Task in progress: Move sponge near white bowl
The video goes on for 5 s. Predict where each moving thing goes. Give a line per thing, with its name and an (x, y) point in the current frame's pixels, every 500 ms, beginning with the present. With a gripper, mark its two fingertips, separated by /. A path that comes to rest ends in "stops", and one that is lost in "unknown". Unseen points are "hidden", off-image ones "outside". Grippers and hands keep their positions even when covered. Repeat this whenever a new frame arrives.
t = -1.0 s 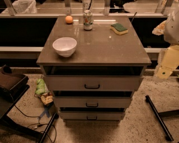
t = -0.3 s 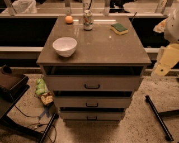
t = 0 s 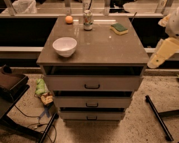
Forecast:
robot gripper with yellow fingers: (150, 66)/(159, 23) (147, 53)/(167, 18) (143, 40)/(170, 14) (136, 36)/(161, 14) (129, 33)/(152, 14) (122, 31)/(143, 15) (115, 31)/(135, 16) (109, 30)/(127, 18) (107, 31)/(124, 19) (109, 32)/(126, 22) (112, 34)/(130, 24)

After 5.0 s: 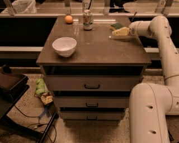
green and yellow sponge: (119, 29) (119, 29) (119, 29) (119, 29) (120, 27) (121, 25) (126, 22) (129, 22) (126, 25) (111, 34) (99, 45)
robot gripper with yellow fingers: (112, 34)/(130, 24) (114, 34)/(130, 25) (115, 33)/(128, 26) (116, 32)/(125, 27) (118, 31)/(125, 26) (119, 29)/(127, 24) (126, 26)/(133, 20) (130, 25)/(136, 19) (128, 30)/(133, 22) (114, 39)/(118, 31) (103, 50)/(106, 40)

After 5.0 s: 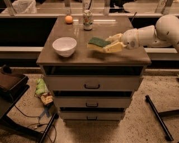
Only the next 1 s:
green and yellow sponge: (99, 45) (95, 49) (95, 49)
robot gripper with yellow fingers: (103, 50)/(106, 40) (99, 54)/(101, 45) (99, 53)/(101, 44)

